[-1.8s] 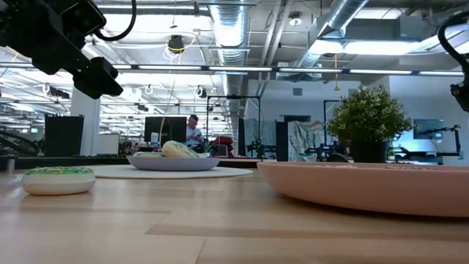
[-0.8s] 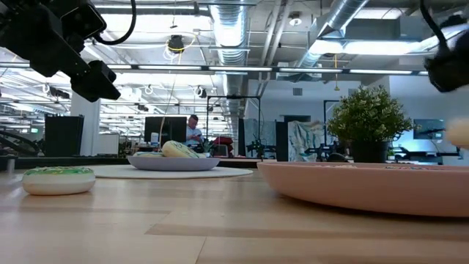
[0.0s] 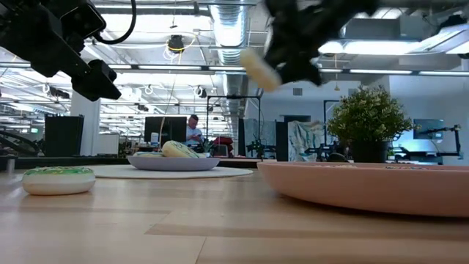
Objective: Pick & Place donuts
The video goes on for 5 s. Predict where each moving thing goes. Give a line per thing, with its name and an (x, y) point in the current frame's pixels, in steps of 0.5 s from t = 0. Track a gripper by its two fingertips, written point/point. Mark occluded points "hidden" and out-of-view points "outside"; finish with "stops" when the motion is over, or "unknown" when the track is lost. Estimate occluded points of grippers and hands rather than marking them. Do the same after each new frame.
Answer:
pale yellow donut: (260, 70) (188, 93) (184, 108) (179, 122) (174, 137) (173, 137) (169, 139) (163, 144) stops
robot's left gripper: (120, 95)/(91, 71) (120, 95)/(91, 71) (118, 99)/(88, 76) (116, 102)/(86, 81) (115, 104)/(85, 84) (114, 105)/(84, 85) (114, 105)/(84, 85) (114, 105)/(84, 85) (113, 106)/(83, 86) (114, 104)/(85, 82) (117, 104)/(94, 81)
robot's right gripper: (262, 77)/(269, 87) (191, 96)/(199, 102) (174, 123)/(182, 127) (178, 140)/(187, 143) (175, 138)/(188, 143) (172, 137)/(184, 142) (172, 137)/(185, 142) (174, 134)/(186, 139) (186, 114)/(196, 122) (225, 99)/(232, 109) (320, 94)/(326, 105)

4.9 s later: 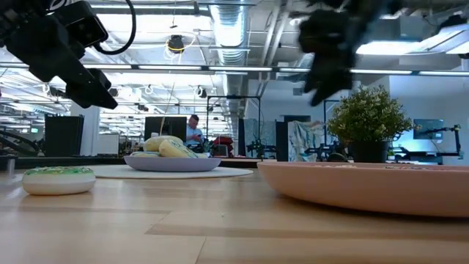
green sprinkled donut: (59, 180) (59, 180) (59, 180) (59, 180) (59, 180) (59, 180) (56, 181) (53, 181) (141, 135) (291, 60) (399, 130)
robot's left gripper: (116, 105)/(93, 81) (133, 91)/(116, 70) (131, 109)/(117, 97) (99, 141)/(56, 140) (87, 168)/(33, 183) (87, 182)/(31, 198) (88, 186)/(32, 202) (78, 190)/(34, 202) (174, 128)/(154, 128) (303, 32)/(310, 16) (395, 132)/(419, 135)
robot's right gripper: (300, 95)/(307, 106) (365, 98)/(370, 110) (378, 107)/(382, 117) (392, 109)/(392, 120) (390, 109)/(391, 120) (390, 109)/(390, 120) (390, 109)/(390, 120) (390, 109)/(390, 120) (390, 109)/(390, 120) (390, 109)/(390, 120) (389, 104)/(389, 117)

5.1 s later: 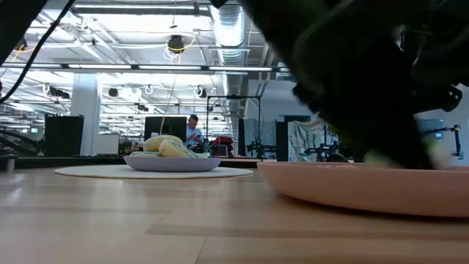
pale yellow donut: (163, 144) (163, 144) (163, 144) (163, 144) (163, 144) (163, 144) (163, 144) (163, 144) (158, 144) (154, 147) (154, 148)
green sprinkled donut: (405, 159) (385, 153) (380, 158) (375, 162) (363, 166) (366, 173) (368, 175) stops
robot's left gripper: (403, 157)/(430, 167) (382, 169)/(404, 181) (405, 160)/(436, 167) (370, 174)/(389, 183) (358, 180)/(376, 187) (359, 182)/(380, 187) (341, 143)/(365, 135) (271, 95)/(257, 82) (216, 117)/(206, 110) (168, 93)/(158, 84) (144, 84)/(134, 72)
robot's right gripper: (391, 103)/(391, 116) (395, 103)/(394, 117) (395, 103)/(394, 117) (395, 103)/(394, 117) (395, 103)/(394, 117) (395, 103)/(394, 117) (395, 103)/(394, 117) (396, 103)/(393, 116) (396, 104)/(393, 116) (380, 104)/(383, 117) (369, 107)/(375, 119)

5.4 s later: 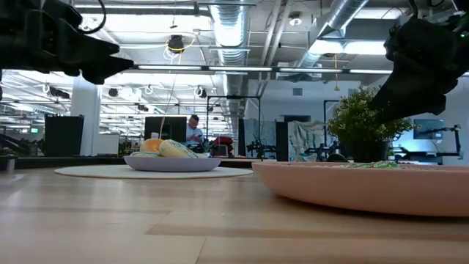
robot's left gripper: (134, 64)/(120, 51) (129, 69)/(114, 56) (129, 72)/(114, 61) stops
robot's right gripper: (371, 110)/(376, 121) (372, 112)/(378, 122) (364, 107)/(370, 114) (363, 133)/(363, 133) (350, 120)/(350, 120) (363, 94)/(363, 94) (377, 66)/(377, 66) (386, 92)/(386, 92) (389, 89)/(389, 89) stops

